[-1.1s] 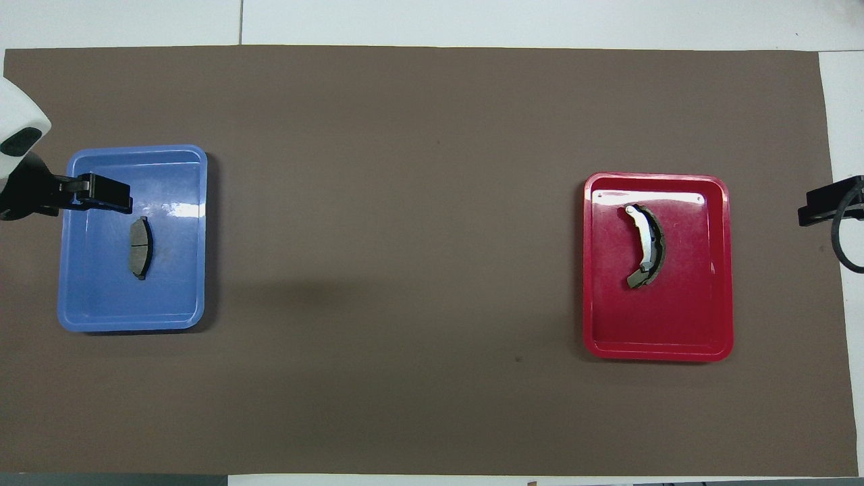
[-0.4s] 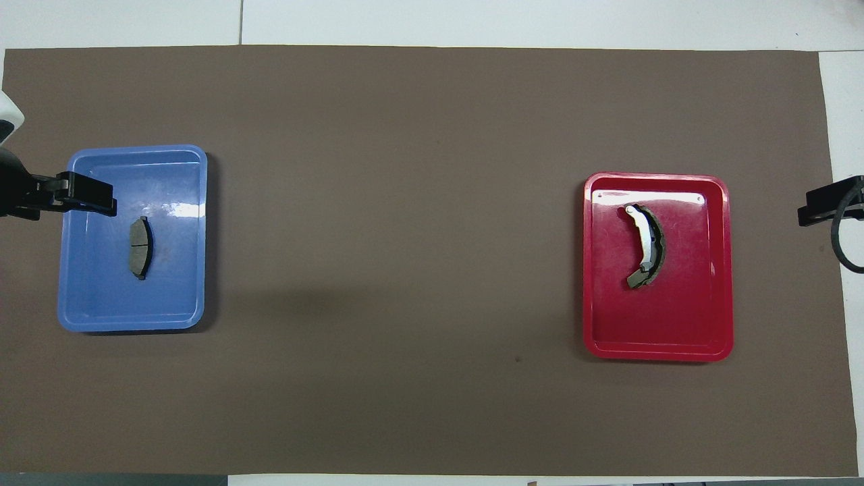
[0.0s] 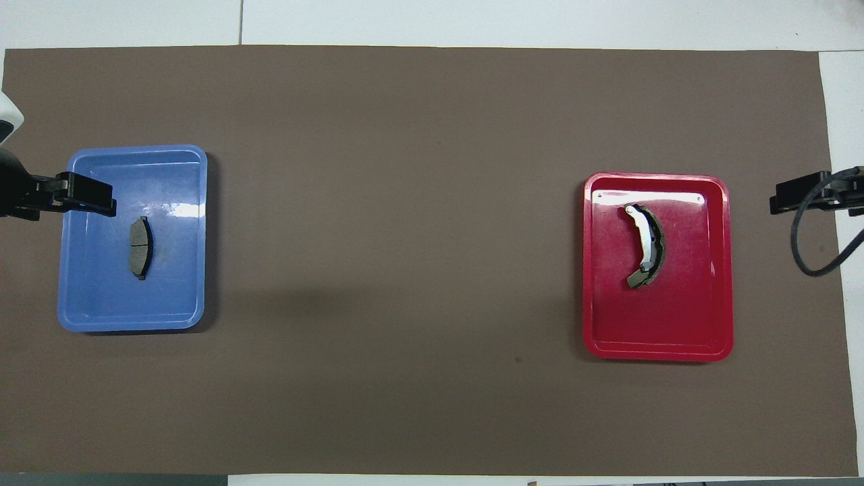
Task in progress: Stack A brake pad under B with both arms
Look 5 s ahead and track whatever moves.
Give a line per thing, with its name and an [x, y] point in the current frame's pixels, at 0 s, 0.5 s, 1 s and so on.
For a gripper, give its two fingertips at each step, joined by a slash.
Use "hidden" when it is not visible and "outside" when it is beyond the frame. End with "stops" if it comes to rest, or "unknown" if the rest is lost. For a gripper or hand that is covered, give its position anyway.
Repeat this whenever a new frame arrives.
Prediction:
dark flat brake pad: [140, 247] [140, 247] [140, 247] [140, 247] [140, 247] [138, 247] [157, 240] [265, 241] [368, 249] [395, 252] [394, 252]
curved brake shoe with silver lever: [647, 244] [647, 244] [647, 244] [647, 243] [654, 230] [664, 206] [667, 200] stops
robot's left gripper: [106, 206]/[34, 211] [101, 202]/[28, 207] [106, 199]/[43, 202] [130, 206]/[78, 208] [152, 227]/[110, 230] [149, 237]/[125, 239] [142, 235]/[121, 235] [276, 227]/[255, 229] [391, 236]/[371, 238] [405, 242]/[386, 243] [398, 225]/[351, 232]
robot's right gripper: [850, 207]/[776, 205] [736, 231]/[679, 231] [681, 242]/[634, 244] [662, 245]/[637, 247] [666, 231]/[644, 233] [681, 200]/[657, 203] [682, 199]/[658, 202] [684, 199]/[661, 201] [689, 199]/[665, 201] stops

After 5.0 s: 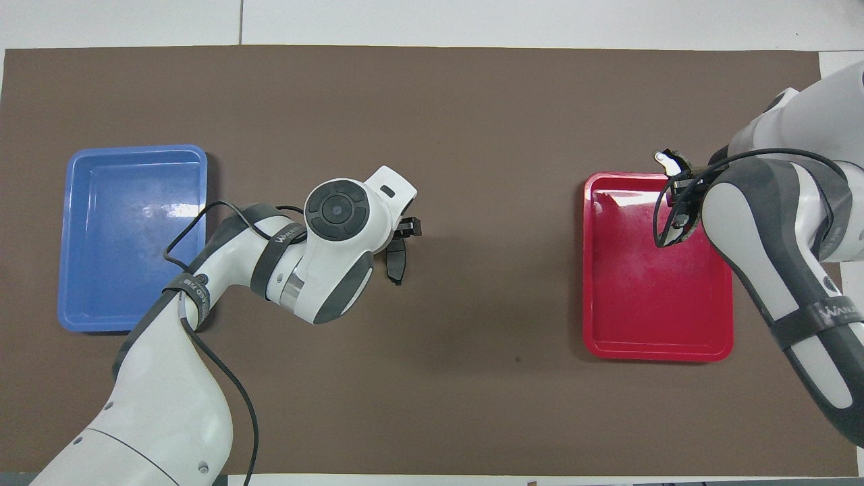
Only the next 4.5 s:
curved brake shoe with silver lever: [680, 198] [558, 203] [412, 243] [398, 247] stops
robot's left gripper: [401, 228]/[355, 234] [310, 206]/[258, 212] [170, 201]/[110, 206] [77, 207]/[5, 213] stops
robot's right gripper: [693, 198]/[669, 200] [572, 202]/[547, 205] [431, 241]/[408, 244] [413, 241]/[392, 245] [413, 245]/[392, 249] [420, 249]/[385, 255] [527, 195]/[472, 193] [773, 223]/[703, 217] outside/[788, 248] outside/[794, 227]

